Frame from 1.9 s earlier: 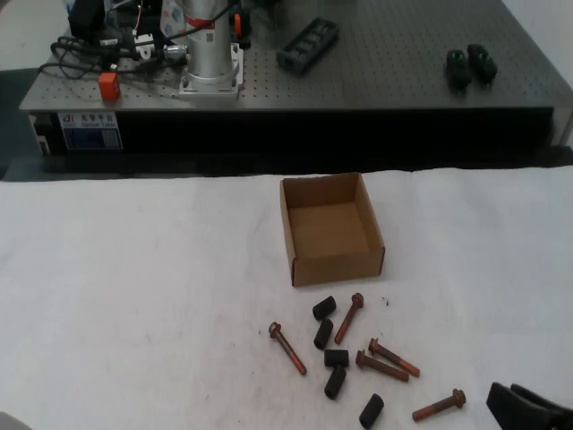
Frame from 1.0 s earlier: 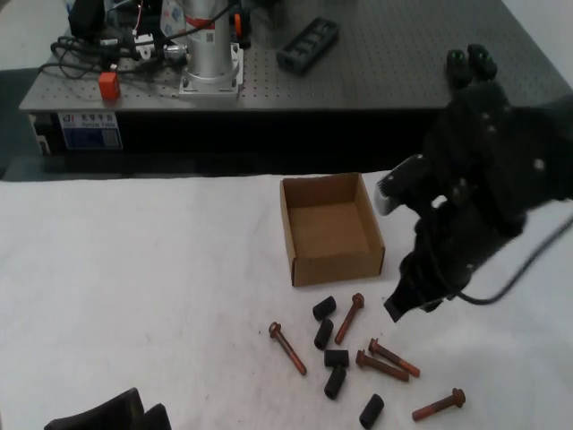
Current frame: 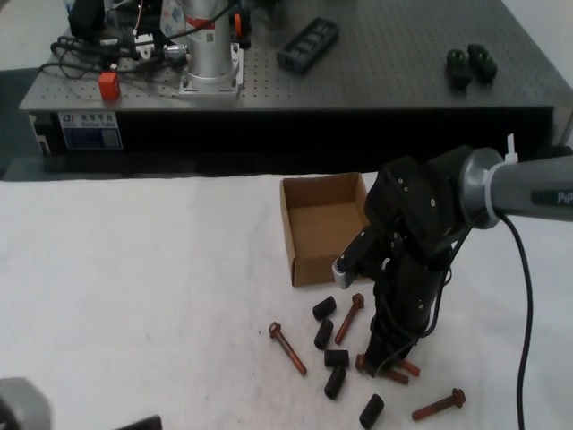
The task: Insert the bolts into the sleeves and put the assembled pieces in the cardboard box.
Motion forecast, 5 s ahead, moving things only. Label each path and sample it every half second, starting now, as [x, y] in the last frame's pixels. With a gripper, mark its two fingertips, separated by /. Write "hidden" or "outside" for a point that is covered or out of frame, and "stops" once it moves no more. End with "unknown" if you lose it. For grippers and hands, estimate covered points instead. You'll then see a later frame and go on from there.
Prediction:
rusty bolt: [395, 358] [419, 319] [453, 299] [480, 310] [470, 290] [423, 179] [406, 163] [400, 182] [380, 196] [336, 167] [349, 210]
black sleeve: [335, 383] [335, 383] [335, 383] [335, 383] [341, 366] [374, 281] [388, 234] [386, 228] [374, 208] [337, 151] [350, 201]
left gripper: outside outside [294, 356]/[316, 367] [319, 377]/[341, 391] [334, 369]/[347, 377] [377, 286]/[385, 297] [389, 241]/[399, 254] [387, 236]/[399, 250] [374, 214]/[386, 226] [333, 153]/[347, 158] [343, 199]/[357, 202]
right gripper: [383, 364]/[395, 354] [408, 317]/[421, 310] [444, 291]/[456, 285] [472, 299]/[484, 292] [462, 277]/[473, 270] [416, 164]/[426, 153] [401, 148]/[411, 134] [397, 165]/[406, 152] [396, 187]/[406, 171] [470, 201]/[477, 180] [490, 300]/[494, 282]

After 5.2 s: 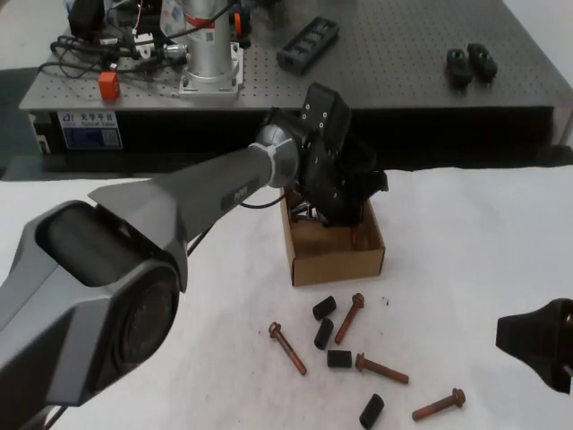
rusty bolt: [381, 369] [381, 369] [381, 372] [382, 386] [383, 392] [382, 386] [381, 384] [381, 389] [387, 380] [427, 326] [467, 293]
black sleeve: [372, 411] [372, 411] [372, 411] [373, 414] [370, 413] [365, 408] [369, 393] hidden hidden [370, 400] [370, 400]
left gripper: [347, 218]/[361, 219] [338, 158]/[361, 156] [277, 141]/[307, 139] [233, 165]/[260, 166] [224, 163]/[250, 165] [224, 163]/[250, 165] [225, 164]/[251, 166] [228, 167]/[254, 168] [238, 178]/[264, 180] [284, 236]/[307, 242] [305, 306]/[326, 316]
right gripper: [498, 340]/[501, 322] [482, 364]/[474, 319] [400, 365]/[410, 338] [367, 378]/[390, 364] [370, 389]/[394, 377] [373, 397]/[399, 387] [371, 400]/[398, 384] [373, 402]/[396, 392] [380, 382]/[392, 374] [418, 322]/[430, 315] [458, 286]/[471, 279]

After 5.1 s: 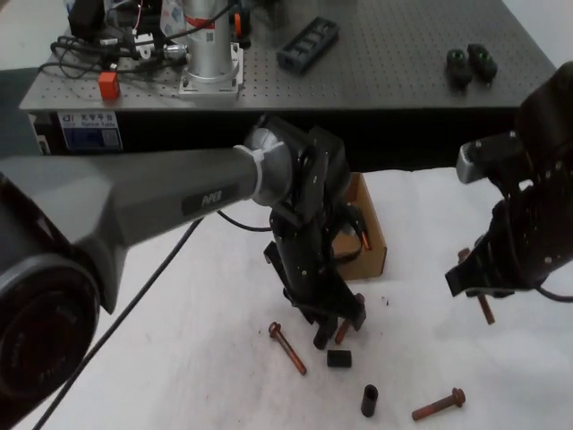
rusty bolt: [475, 286] [473, 300] [431, 192] [398, 116] [386, 107] [375, 105] [380, 96] [365, 69] [348, 69] [346, 173] [347, 230]
black sleeve: [323, 334] [325, 334] [342, 263] [355, 202] [360, 179] [365, 163] [367, 147] [359, 90] [348, 59] [345, 164] [347, 224]
left gripper: [309, 320]/[330, 331] [317, 336]/[333, 343] [338, 264]/[348, 274] [352, 202]/[361, 215] [358, 181]/[366, 194] [362, 166]/[371, 179] [363, 150]/[372, 164] [354, 93]/[367, 105] [343, 62]/[359, 70] [339, 164]/[353, 166] [337, 216]/[353, 217]
right gripper: [466, 279]/[479, 271] [466, 294]/[478, 287] [423, 191]/[434, 179] [388, 118]/[398, 102] [376, 108]/[386, 91] [365, 103]/[375, 86] [357, 113]/[364, 91] [421, 97]/[428, 73] [489, 94]/[496, 69] [491, 170]/[503, 142] [478, 253]/[506, 218]

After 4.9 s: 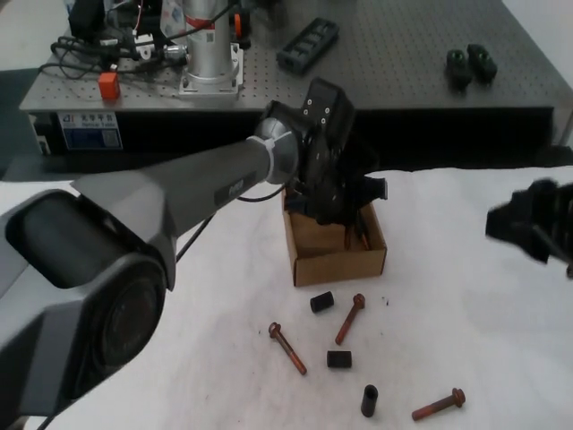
rusty bolt: [287, 348] [287, 348] [287, 348] [306, 341] [398, 302] [490, 262] [506, 308] [507, 316] [497, 300] [435, 144] [402, 84]
black sleeve: [339, 359] [339, 359] [339, 359] [339, 359] [339, 359] [339, 359] [339, 359] hidden hidden [373, 220] [386, 164]
left gripper: [340, 218]/[354, 219] [303, 183]/[326, 181] [194, 78]/[218, 75] [144, 111]/[166, 108] [221, 206]/[244, 209] [299, 302]/[321, 309] [321, 335]/[327, 354] [327, 349]/[329, 369] [321, 351]/[329, 363] [370, 216]/[377, 231] [383, 166]/[391, 183]
right gripper: [488, 230]/[516, 198] [420, 321]/[447, 284] [304, 324]/[327, 313] [297, 340]/[313, 329] [389, 296]/[403, 286] [481, 251]/[492, 244] [497, 295]/[508, 287] [496, 301]/[508, 292] [485, 283]/[497, 271] [427, 131]/[437, 117] [394, 68]/[405, 50]

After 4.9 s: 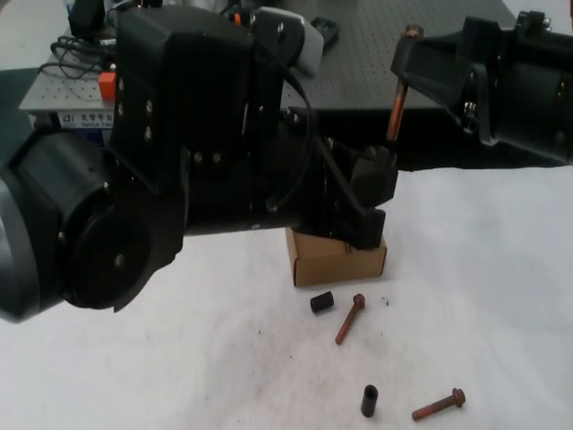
rusty bolt: [403, 83] [400, 84] [398, 84] [355, 114] [345, 154] [335, 194] [332, 233] stops
black sleeve: [386, 168] [389, 152] [389, 135] [357, 92] [347, 137] [337, 182] [334, 227] stops
black sleeve: [370, 400] [370, 400] [370, 400] [370, 400] [370, 400] [370, 400] [370, 400] hidden hidden [312, 422] hidden
left gripper: [382, 168]/[390, 185] [385, 156]/[394, 172] [386, 139]/[397, 153] [351, 103]/[366, 109] [340, 145]/[355, 150] [330, 187]/[344, 190] [312, 215]/[341, 215] [283, 177]/[312, 176] [236, 193]/[261, 193] [205, 232]/[223, 237] [191, 250]/[207, 258]
right gripper: [395, 67]/[406, 49] [391, 69]/[402, 51] [390, 70]/[400, 51] [440, 86]/[427, 49] [413, 216]/[411, 182] [387, 346]/[395, 315] [358, 416]/[376, 393] [366, 395]/[377, 380] [356, 396]/[367, 383] [320, 409]/[333, 400] outside

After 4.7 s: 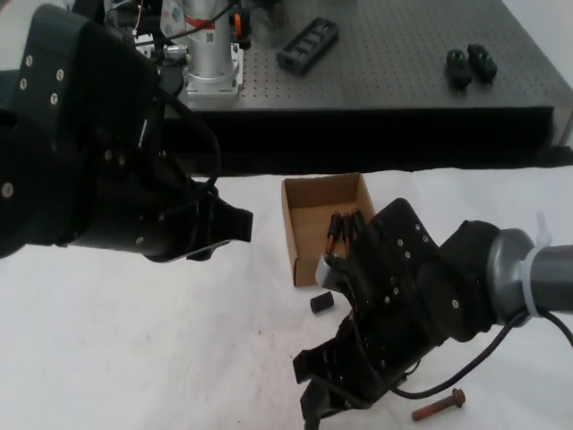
rusty bolt: hidden hidden hidden hidden hidden [350, 319] [350, 319] [351, 314] [354, 249] [355, 136] [358, 135]
black sleeve: [312, 422] hidden hidden hidden hidden [492, 302] [543, 305] [536, 308] [477, 310] [392, 282] [376, 247]
left gripper: [192, 248]/[208, 255] [191, 252]/[206, 259] [189, 256]/[204, 264] [188, 258]/[203, 266] [214, 266]/[230, 274] [284, 282]/[303, 292] [347, 296]/[366, 307] [347, 311]/[361, 318] [351, 242]/[361, 249] [355, 116]/[362, 128] [359, 113]/[366, 125]
right gripper: [306, 415]/[319, 408] outside outside outside outside [484, 314]/[494, 300] [533, 316]/[545, 304] [525, 320]/[537, 307] [464, 324]/[473, 309] [379, 299]/[388, 283] [363, 265]/[372, 248]

